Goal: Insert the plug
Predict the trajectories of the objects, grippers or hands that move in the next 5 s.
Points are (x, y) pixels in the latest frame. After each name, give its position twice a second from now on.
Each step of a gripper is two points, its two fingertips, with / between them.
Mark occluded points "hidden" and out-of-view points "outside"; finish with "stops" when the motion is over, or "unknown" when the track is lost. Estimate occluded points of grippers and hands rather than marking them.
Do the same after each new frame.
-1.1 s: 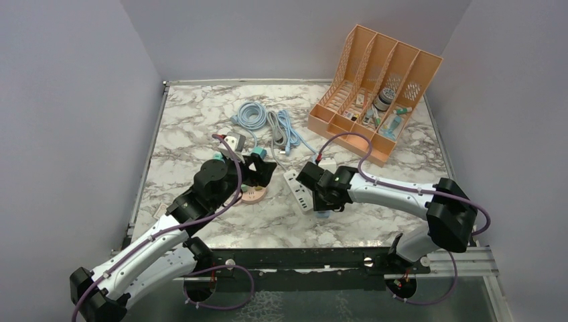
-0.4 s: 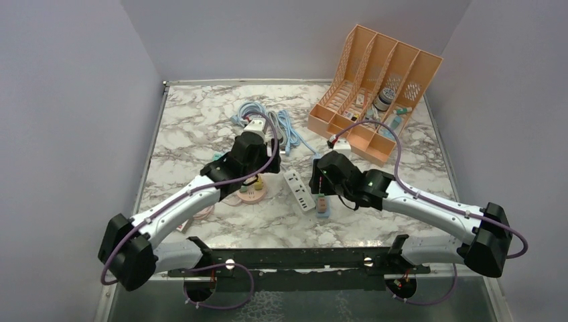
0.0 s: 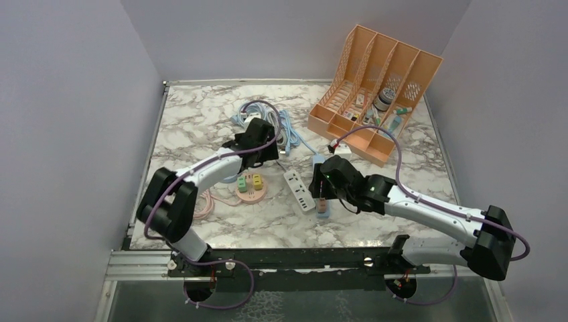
teal plug: hidden hidden hidden hidden hidden hidden (307, 165) (308, 173) (307, 177) (302, 177) (296, 175)
robot's left gripper: (253, 156)/(273, 153) (254, 157)/(272, 151) (256, 152)/(272, 147) (256, 153)/(266, 151) (265, 152)/(275, 152) (295, 159)/(302, 164) (311, 162)/(313, 172) (314, 172)/(314, 183) (313, 173)/(312, 185) (285, 143)/(300, 166) (233, 139)/(260, 145)
robot's right gripper: (311, 187)/(326, 186) (315, 185)/(330, 184) (318, 186)/(334, 184) (319, 187)/(334, 185) (313, 187)/(328, 186) (309, 183)/(322, 185) (314, 174)/(325, 180) (314, 174)/(321, 179) (310, 176)/(315, 179) (304, 171)/(311, 171) (296, 173)/(302, 169)

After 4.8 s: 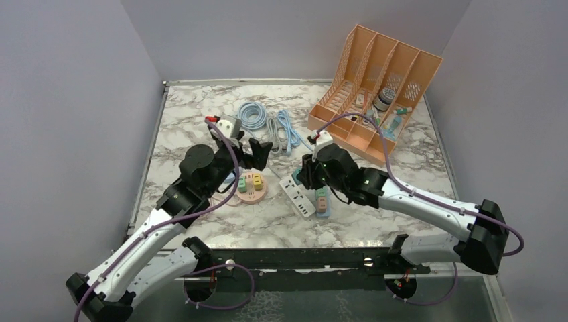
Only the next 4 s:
robot's left gripper: (246, 132)/(272, 142) (228, 144)/(255, 149) (229, 146)/(256, 151) (230, 146)/(257, 152) (230, 147)/(257, 152) (230, 147)/(257, 152) (232, 153)/(259, 156) (215, 155)/(244, 159) (192, 151)/(223, 151)
robot's right gripper: (299, 175)/(305, 172) (295, 175)/(300, 171) (292, 180)/(297, 176) (291, 180)/(296, 176) (288, 178)/(293, 174) (286, 177)/(292, 174) (282, 171)/(297, 163) (319, 165)/(342, 161) (375, 157)/(403, 163)

